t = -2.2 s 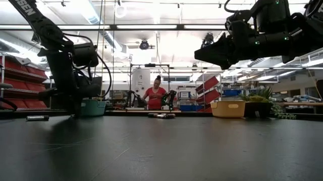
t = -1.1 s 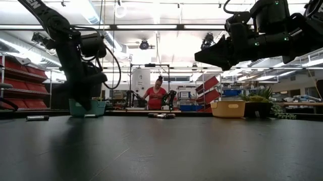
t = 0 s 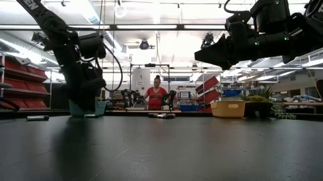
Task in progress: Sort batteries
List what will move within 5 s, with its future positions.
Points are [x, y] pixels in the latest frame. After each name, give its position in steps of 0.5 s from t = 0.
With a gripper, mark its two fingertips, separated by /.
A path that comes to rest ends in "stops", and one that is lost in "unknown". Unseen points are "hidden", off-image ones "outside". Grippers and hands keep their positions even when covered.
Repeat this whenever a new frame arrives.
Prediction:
black and silver battery: [91, 116] [92, 116] [97, 113] [103, 96] [91, 86] [84, 88] [83, 90] hidden hidden hidden hidden
left gripper: [88, 112]/[93, 112] [90, 116]/[93, 115] [95, 116]/[97, 114] [102, 98]/[104, 97] [89, 87]/[91, 86] [81, 90]/[84, 90] [81, 92]/[84, 92] [67, 93]/[71, 93] [37, 104]/[42, 104] [36, 118]/[40, 116] [37, 121]/[41, 119]

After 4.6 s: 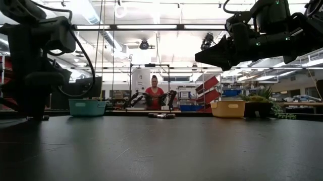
black and silver battery: [38, 118] [41, 118] [69, 107] [85, 94] [89, 84] hidden hidden hidden hidden hidden hidden
left gripper: [36, 121]/[41, 119] [37, 121]/[41, 119] [67, 111]/[70, 109] [84, 96]/[86, 95] [87, 86]/[90, 85] [91, 85]/[95, 84] [111, 77]/[116, 75] [122, 84]/[128, 82] [127, 86]/[132, 84] [130, 83]/[136, 81] [132, 80]/[138, 78]
right gripper: [195, 55]/[195, 61] [195, 55]/[195, 61] [195, 55]/[195, 61] [195, 55]/[195, 61] [195, 55]/[195, 61] [195, 57]/[196, 62] [195, 60]/[196, 65] [185, 66]/[187, 70] [182, 42]/[184, 45] outside outside

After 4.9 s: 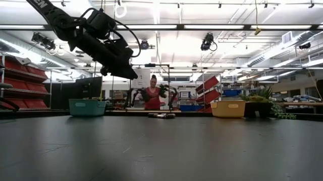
left gripper: [133, 79]/[138, 77] [131, 82]/[137, 80] [132, 81]/[137, 79] [133, 80]/[138, 78] [134, 79]/[139, 77] [134, 78]/[139, 75] [134, 75]/[139, 73] [137, 71]/[142, 69] [136, 72]/[141, 70] stops
right gripper: outside [247, 5]/[248, 9] outside outside outside [191, 30]/[194, 30] [171, 56]/[173, 58] [170, 91]/[173, 93] [169, 108]/[172, 109] [170, 111]/[173, 112] [171, 114]/[174, 115]

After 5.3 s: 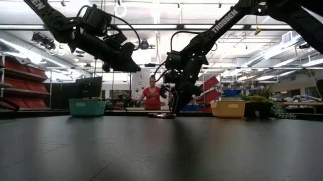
black and copper battery: [170, 116] [170, 116] [170, 116] [171, 116] [173, 116] [179, 112] [193, 100] [217, 100] hidden hidden hidden
right gripper: [172, 114]/[175, 116] [164, 99]/[167, 101] [168, 111]/[171, 112] [174, 116]/[177, 118] [175, 116]/[178, 118] [182, 112]/[184, 113] [194, 100]/[196, 102] [216, 92]/[219, 93] [196, 88]/[199, 88] [167, 100]/[169, 102] [166, 107]/[169, 109]

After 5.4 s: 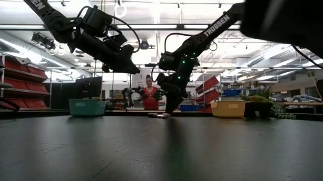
black and copper battery: [166, 115] [171, 116] [176, 116] [181, 116] [186, 116] [191, 116] [196, 116] [200, 116] [203, 116] [207, 116] [212, 116]
black and copper battery: [153, 115] [153, 115] [153, 115] [153, 115] [160, 115] [168, 115] [176, 115] [182, 115] [182, 115] [182, 115] [185, 115]
left gripper: [135, 74]/[140, 72] [137, 73]/[142, 70] [150, 86]/[156, 84] [147, 102]/[151, 101] [149, 113]/[152, 111] [151, 112]/[153, 110] [153, 104]/[155, 102] [154, 96]/[157, 95] [154, 91]/[157, 90] [154, 86]/[157, 85] [153, 86]/[156, 84]
right gripper: [166, 113]/[169, 115] [174, 102]/[177, 103] [197, 112]/[201, 114] [189, 106]/[192, 108] [189, 105]/[192, 107] [188, 105]/[191, 107] [186, 105]/[188, 107] [184, 105]/[186, 107] [183, 110]/[185, 112] [182, 114]/[185, 116] [187, 115]/[189, 117]

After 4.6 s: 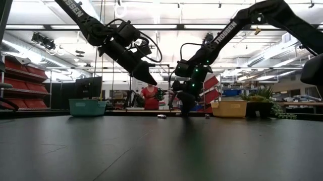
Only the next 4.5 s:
black and copper battery: [207, 116] [213, 116] [218, 117] [223, 117] [223, 117] [220, 116] [214, 116] [209, 116] [202, 116] [199, 116]
black and copper battery: [182, 115] [187, 112] [192, 100] hidden hidden hidden hidden hidden hidden hidden
right gripper: [182, 115]/[185, 117] [188, 112]/[190, 113] [199, 100]/[201, 101] [222, 101]/[225, 102] [219, 104]/[224, 105] [217, 108]/[223, 109] [213, 112]/[217, 113] [209, 115]/[212, 117] [200, 109]/[203, 111] [197, 115]/[200, 117]

